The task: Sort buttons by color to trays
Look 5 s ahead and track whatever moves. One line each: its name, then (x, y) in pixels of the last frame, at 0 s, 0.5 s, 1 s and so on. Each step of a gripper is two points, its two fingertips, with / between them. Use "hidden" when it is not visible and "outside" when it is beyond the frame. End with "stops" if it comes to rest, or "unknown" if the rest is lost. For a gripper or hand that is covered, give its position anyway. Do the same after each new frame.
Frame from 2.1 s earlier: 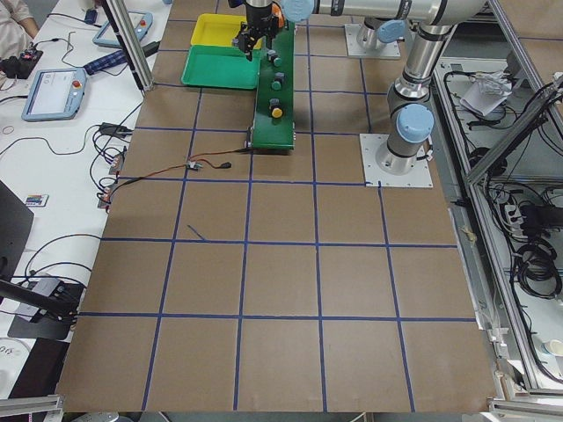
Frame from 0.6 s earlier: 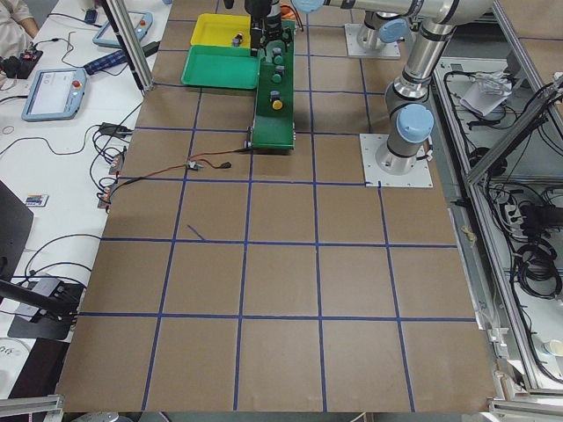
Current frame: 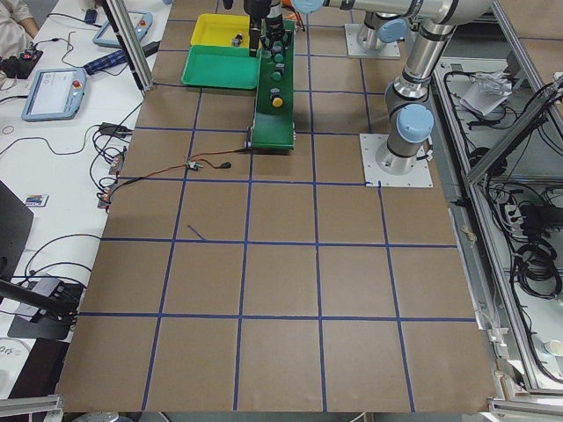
green push button: (278, 53) (260, 48) (244, 45) (243, 56) (243, 62) stops
green push button: (278, 71) (278, 69) (278, 67) (279, 64) (279, 62) (279, 59) (279, 57) (279, 54) (279, 52) (276, 50) (254, 52)
yellow push button: (276, 98) (276, 95) (276, 92) (276, 89) (276, 87) (277, 84) (277, 82) (277, 79) (277, 77) (277, 74) (277, 72)
robot's right gripper: (272, 58)/(285, 55) (261, 47)/(270, 46) (241, 51)/(249, 50) (237, 58)/(248, 56) (246, 41)/(266, 37) (266, 42)/(285, 38) (268, 49)/(287, 46) (273, 54)/(292, 51) (276, 56)/(294, 53) (274, 53)/(283, 52) (255, 49)/(264, 48)

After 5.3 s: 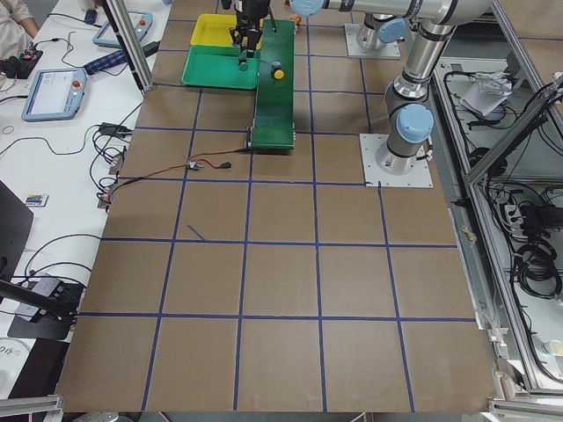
green push button: (243, 53) (230, 55) (227, 68) stops
yellow push button: (277, 70) (277, 68) (278, 66) (278, 63) (278, 61) (277, 58) (277, 55) hidden hidden hidden (243, 28)
robot's right gripper: (243, 53)/(252, 53) (225, 58)/(234, 58) (223, 54)/(239, 55) (249, 43)/(269, 40) (266, 52)/(285, 48) (269, 56)/(288, 51) (273, 56)/(282, 54) (265, 49)/(274, 47) (246, 23)/(254, 22) (237, 20)/(245, 19) (232, 16)/(247, 13)

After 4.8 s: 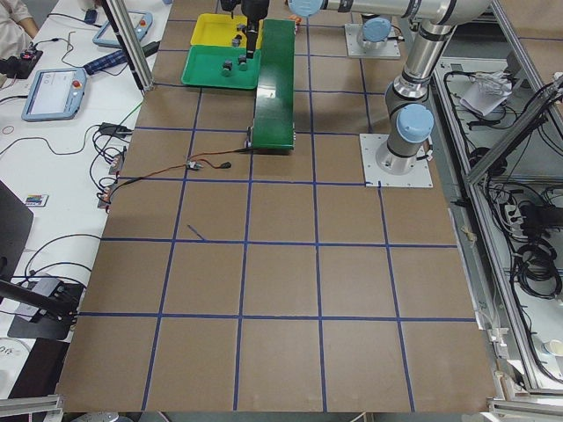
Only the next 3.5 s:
robot's right gripper: (233, 19)/(246, 17) outside outside outside outside outside outside outside

